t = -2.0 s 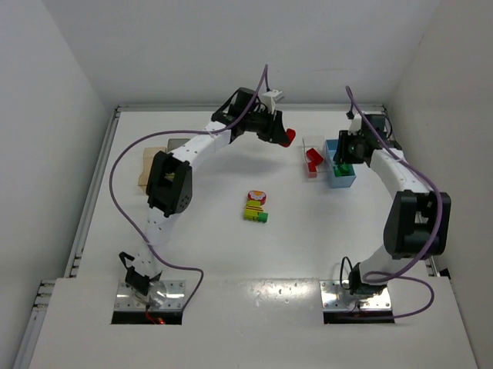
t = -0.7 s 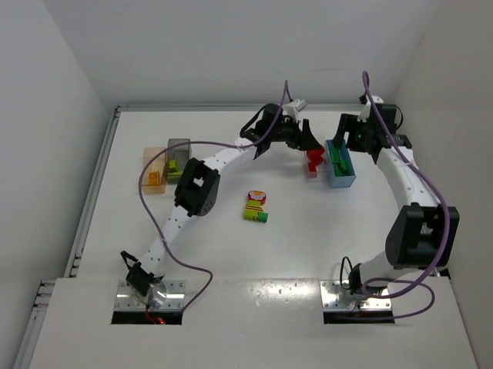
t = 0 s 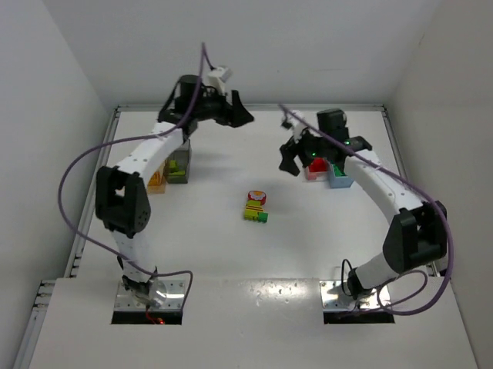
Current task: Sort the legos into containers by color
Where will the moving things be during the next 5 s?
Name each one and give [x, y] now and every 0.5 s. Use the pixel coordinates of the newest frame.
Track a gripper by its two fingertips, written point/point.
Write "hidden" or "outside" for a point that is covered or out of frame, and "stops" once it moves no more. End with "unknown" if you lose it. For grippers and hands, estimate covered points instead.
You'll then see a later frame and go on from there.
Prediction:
red oval flower-print brick: [257, 197] [257, 197] [257, 197] [257, 197] [253, 197] [248, 198] [242, 199] [235, 200] hidden hidden [247, 194]
lime brick: [253, 204] [253, 204] [253, 204] [253, 204] [250, 204] [246, 205] [240, 205] [232, 205] [238, 207] [244, 219] [250, 225]
yellow brick with black stripes: [254, 208] [254, 208] [254, 208] [254, 208] [251, 209] [247, 209] [242, 210] [233, 209] [237, 211] [247, 222] [253, 229]
lime rounded brick: [251, 214] [251, 214] [251, 214] [251, 214] [249, 215] [245, 215] [240, 216] [229, 215] [232, 217] [247, 228] [253, 236]
small green brick: [263, 218] [263, 218] [263, 218] [263, 218] [260, 217] [257, 217] [252, 217] [241, 219] [243, 222] [259, 224] [264, 233]
left gripper: [254, 120]/[236, 91] [204, 138]/[181, 107] [205, 145]/[181, 113] [205, 150]/[180, 117] [203, 151]/[178, 118] [201, 149]/[175, 118] [198, 148]/[172, 117] [198, 150]/[170, 119] [194, 147]/[165, 118] [195, 148]/[166, 119] [212, 165]/[190, 133]
right gripper: [282, 150]/[296, 175] [259, 172]/[283, 203] [255, 177]/[278, 204] [251, 181]/[272, 206] [246, 183]/[266, 207] [242, 186]/[262, 208] [236, 189]/[258, 210] [224, 192]/[248, 210] [230, 199]/[247, 211] [243, 210]/[256, 214] [251, 195]/[262, 205]

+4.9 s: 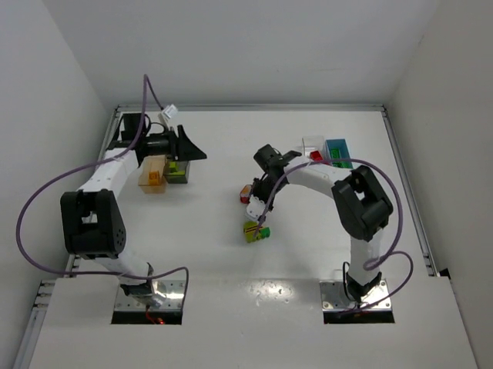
yellow brick with black stripes: [253, 229] [253, 228] [253, 228] [253, 228] hidden hidden hidden hidden hidden hidden [246, 156]
lime rounded brick: [253, 236] [253, 235] [253, 235] [253, 235] [255, 222] [258, 208] [261, 193] [264, 187] [264, 184] [263, 183] [250, 169]
small green brick: [264, 233] [264, 233] [264, 233] [264, 233] [266, 218] [268, 201] [270, 185] [273, 180] [272, 176] [271, 175] [280, 178]
left gripper: [207, 158]/[181, 125] [232, 200]/[229, 169] [238, 226]/[244, 201] [254, 239]/[264, 218] [257, 227]/[265, 207] [258, 213]/[265, 195] [260, 199]/[265, 182] [263, 194]/[267, 177] [261, 190]/[267, 177] [261, 189]/[267, 177] [249, 175]/[254, 163]
right gripper: [250, 203]/[261, 214] [259, 159]/[266, 163] [301, 163]/[319, 186] [315, 160]/[326, 191] [306, 163]/[320, 175] [295, 166]/[314, 157] [285, 169]/[307, 139] [277, 163]/[303, 130] [272, 171]/[286, 170] [268, 173]/[274, 178] [277, 176]/[281, 183]

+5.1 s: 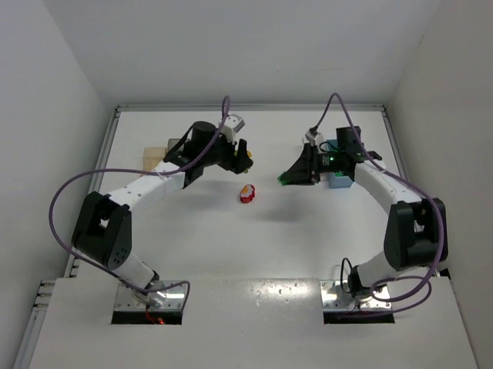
lime brick: hidden hidden hidden hidden [248, 165] [251, 168] [253, 168] [254, 167] [256, 167] [259, 167] [265, 172]
yellow brick with black stripes: [246, 156] [246, 156] [248, 153] [251, 157] [254, 165] [257, 170] [258, 173] [259, 173] [261, 172] [263, 172] [268, 177]
lime rounded brick: [246, 165] [246, 165] [246, 163] [250, 165] [255, 172] [258, 176] [260, 177] [261, 177] [263, 177] [266, 176] [272, 181]
small green brick: [283, 179] [332, 147] [339, 156] [339, 161] stops
left gripper: [245, 171]/[250, 159] [245, 171]/[250, 159] [246, 168]/[252, 157] [248, 171]/[253, 160] [250, 183]/[253, 169] [253, 186]/[256, 173] [255, 187]/[257, 175] [256, 187]/[258, 175] [258, 187]/[260, 174] [262, 186]/[263, 173] [263, 185]/[265, 174]
right gripper: [280, 177]/[283, 184] [329, 147]/[335, 151] [336, 155]/[346, 156] [323, 156]/[342, 149] [285, 161]/[308, 129] [266, 165]/[286, 129] [260, 170]/[273, 148] [259, 170]/[266, 162] [259, 169]/[264, 170] [262, 170]/[266, 171] [269, 173]/[273, 176]

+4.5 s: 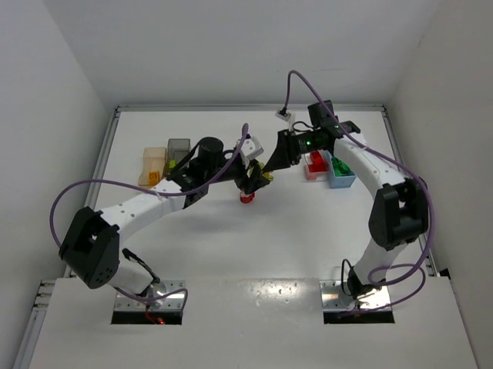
lime brick: [260, 167] [265, 172] [270, 177] [268, 181] [267, 181] [252, 162] [213, 141] [183, 154] [181, 163] stops
yellow brick with black stripes: [263, 172] [269, 177] [274, 182] [272, 185] [271, 186] [272, 186] [273, 189] [273, 186] [272, 182] [264, 152] [257, 142]
lime rounded brick: [267, 176] [273, 181] [279, 187] [276, 190] [276, 190] [275, 193] [277, 196] [276, 193] [275, 189] [267, 159] [258, 149]
left gripper: [262, 186]/[263, 173] [263, 185]/[265, 174] [263, 183]/[266, 174] [264, 183]/[267, 175] [265, 183]/[267, 176] [252, 164]/[253, 157] [212, 145]/[214, 137] [180, 156]/[187, 155] [172, 157]/[190, 155] [226, 146]/[195, 121] [240, 152]/[204, 121]
right gripper: [262, 170]/[267, 171] [269, 174]/[273, 176] [276, 177]/[280, 181] [273, 181]/[278, 183] [273, 181]/[277, 183] [274, 183]/[278, 186] [275, 185]/[280, 188] [274, 182]/[279, 186] [273, 178]/[278, 181] [269, 148]/[273, 151] [261, 139]/[265, 142]

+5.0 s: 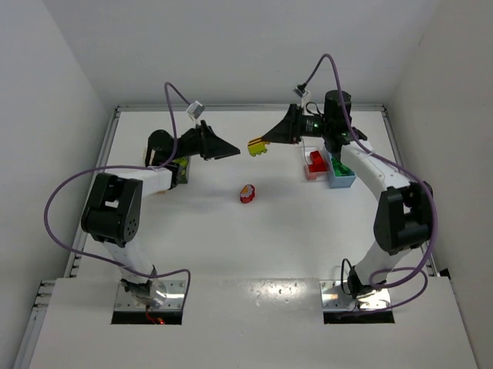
yellow brick with black stripes: [257, 141] [253, 140] [250, 139] [250, 138] [255, 134] [273, 129] [300, 136] [299, 141] [281, 146] [217, 157] [167, 161]
lime rounded brick: [258, 149] [255, 147] [252, 146] [251, 145] [250, 150] [227, 154] [182, 153] stops
left gripper: [240, 152]/[204, 121] [244, 152]/[216, 130] [248, 152]/[229, 139] [249, 152]/[240, 145] [247, 156]/[244, 151] [224, 160]/[224, 155] [178, 160]/[185, 155] [173, 158]/[184, 156] [168, 159]/[187, 156] [116, 128]/[82, 105] [122, 142]/[83, 119]
right gripper: [261, 138]/[265, 142] [258, 137]/[262, 141] [254, 135]/[259, 139] [253, 135]/[258, 138] [257, 129]/[262, 133] [276, 123]/[281, 128] [302, 132]/[307, 136] [301, 137]/[306, 141] [283, 142]/[287, 146] [218, 152]/[223, 155] [168, 157]/[173, 161]

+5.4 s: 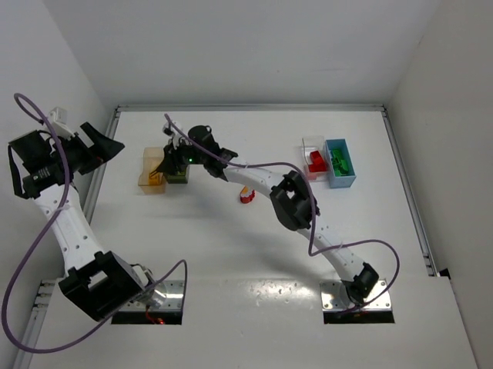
red oval flower-print brick: [247, 194] [247, 194] [247, 194] [247, 194] [247, 194] [247, 194] [247, 194] [248, 195] [258, 182] [290, 144] [307, 146]
left gripper: [125, 146]/[86, 122] [126, 148]/[89, 124] [130, 149]/[93, 125] [168, 152]/[139, 126] [184, 156]/[166, 127] [187, 156]/[168, 127] [187, 158]/[167, 129] [185, 159]/[166, 130] [193, 162]/[175, 133] [221, 163]/[206, 132] [228, 149]/[215, 118]
right gripper: [156, 169]/[161, 172] [153, 163]/[158, 167] [154, 159]/[173, 168] [204, 127]/[219, 139] [240, 175]/[251, 198] [246, 174]/[262, 203] [240, 178]/[259, 208] [241, 186]/[255, 205] [253, 179]/[262, 189] [286, 139]/[291, 152] [303, 142]/[309, 152]

